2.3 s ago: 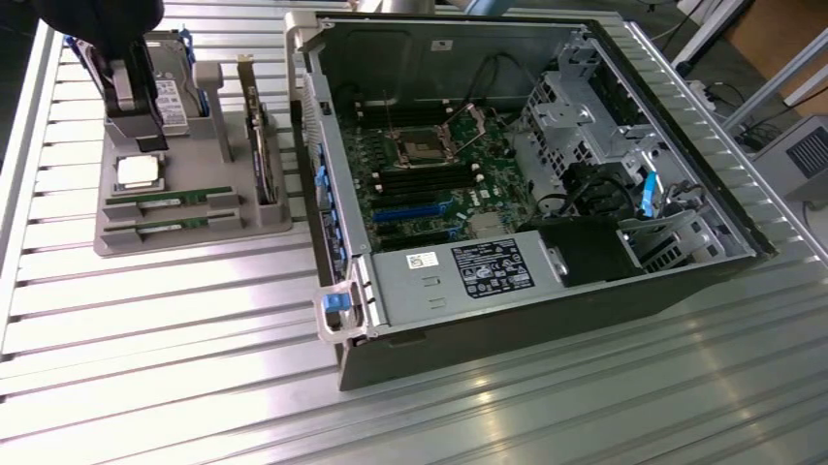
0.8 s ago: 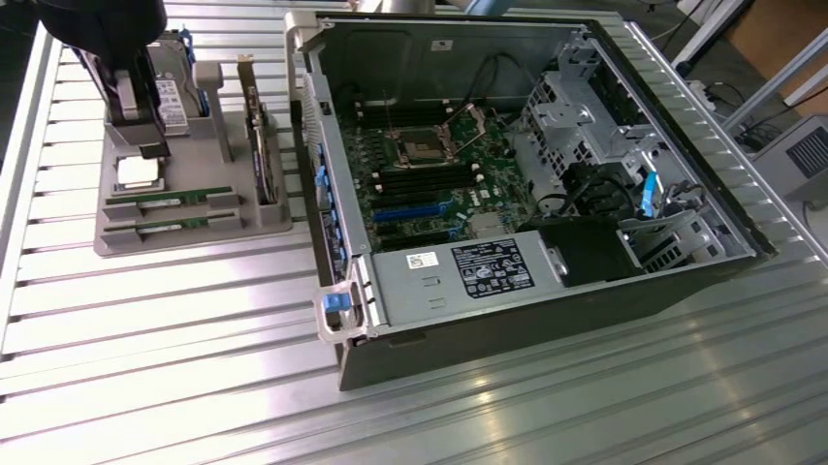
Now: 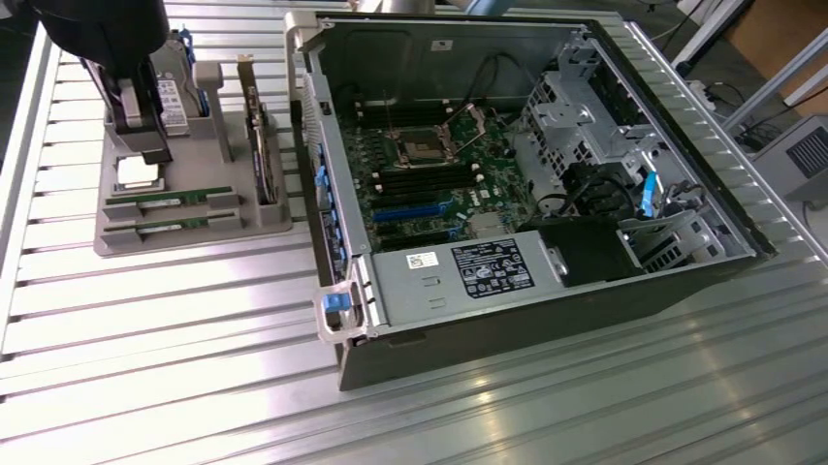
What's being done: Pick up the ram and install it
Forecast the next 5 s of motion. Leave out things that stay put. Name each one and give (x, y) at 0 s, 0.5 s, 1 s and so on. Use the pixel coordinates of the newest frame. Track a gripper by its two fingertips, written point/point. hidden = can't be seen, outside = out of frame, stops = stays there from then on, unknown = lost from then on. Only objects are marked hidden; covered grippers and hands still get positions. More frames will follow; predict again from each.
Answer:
black robot gripper: (158, 161)/(157, 146) (159, 165)/(157, 149) (159, 168)/(158, 153) (160, 173)/(159, 157) (163, 178)/(162, 163) (168, 185)/(166, 169) (171, 187)/(169, 172) (173, 190)/(170, 174) stops

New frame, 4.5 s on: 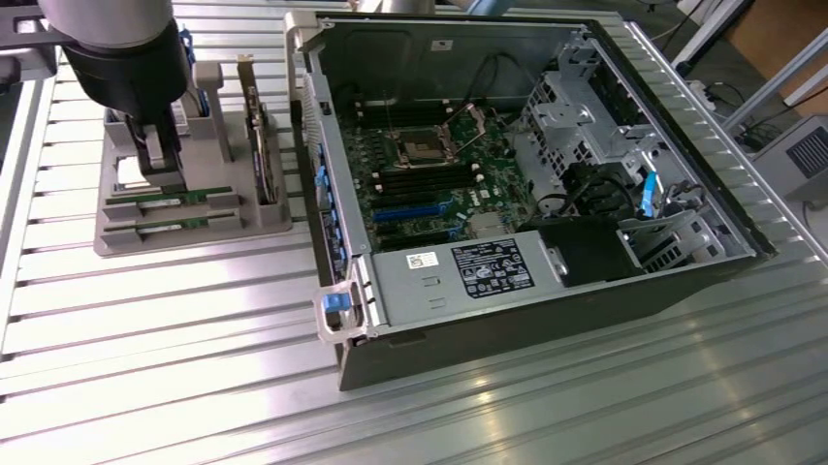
black robot gripper: (175, 192)/(172, 177) (176, 195)/(173, 180) (176, 198)/(174, 182) (177, 200)/(175, 185) (178, 203)/(176, 187) (181, 207)/(179, 191) (181, 210)/(179, 195) (180, 213)/(177, 198) (180, 215)/(177, 201) stops

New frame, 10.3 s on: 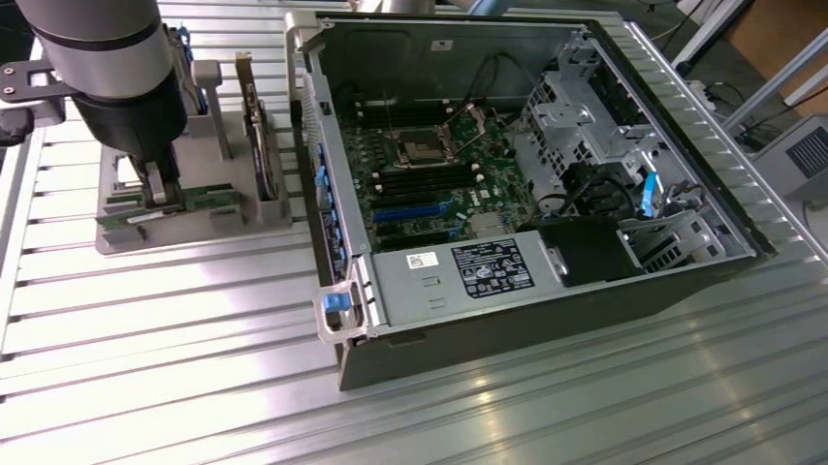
green RAM stick: (167, 211) (163, 203) (158, 196) (152, 187) (146, 178) (141, 168) (135, 158) (129, 147) (122, 134) (114, 120) (108, 110)
black robot gripper: (175, 212)/(173, 207) (170, 203)/(169, 198) (166, 195)/(165, 189) (161, 186)/(160, 181) (157, 177)/(155, 172) (151, 167)/(150, 161) (146, 156)/(145, 151) (141, 146)/(140, 141) (134, 132)/(133, 127) (127, 118)/(126, 113) (122, 107)/(121, 102)

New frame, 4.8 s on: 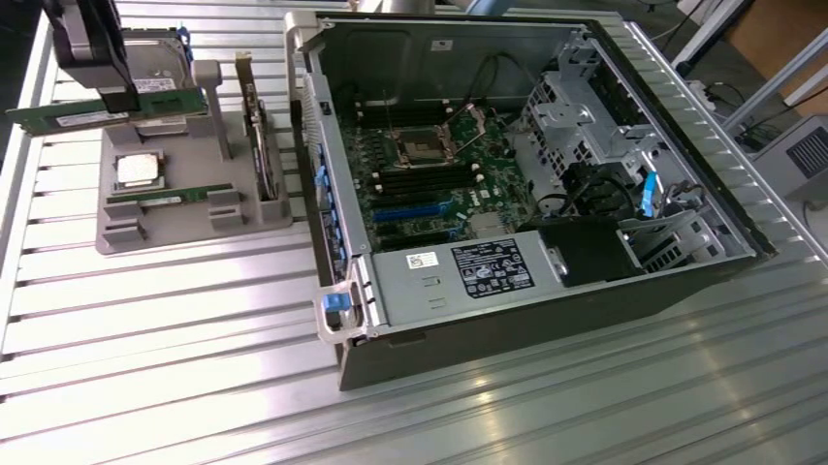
green RAM stick: (110, 112) (106, 106) (103, 100) (103, 96) (124, 95) (148, 94) (175, 94) (191, 94) (208, 93) (224, 93) (240, 92)
black robot gripper: (123, 110)/(122, 105) (121, 104)/(119, 99) (118, 98)/(117, 93) (120, 93)/(119, 88) (139, 93)/(137, 88) (162, 93)/(161, 87) (189, 92)/(188, 87) (205, 91)/(204, 86) (222, 91)/(220, 86) (238, 91)/(236, 86) (255, 91)/(252, 85)

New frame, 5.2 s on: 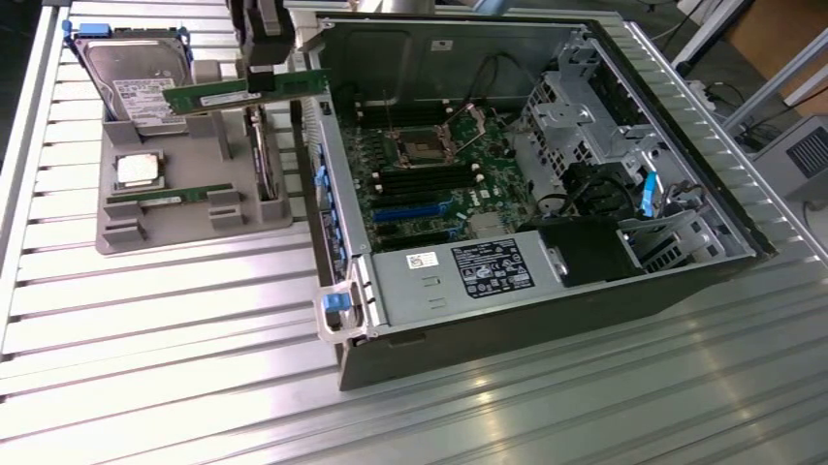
green RAM stick: (247, 92) (266, 92) (280, 91) (294, 90) (308, 90) (320, 90) (332, 90) (344, 89) (356, 89) (371, 89) (388, 89)
black robot gripper: (261, 90)/(259, 85) (280, 90)/(277, 85) (295, 89)/(292, 84) (309, 89)/(307, 84) (323, 89)/(321, 84) (335, 89)/(332, 84) (347, 88)/(343, 83) (358, 88)/(355, 83) (370, 88)/(366, 83) (386, 88)/(382, 83) (403, 88)/(399, 83)

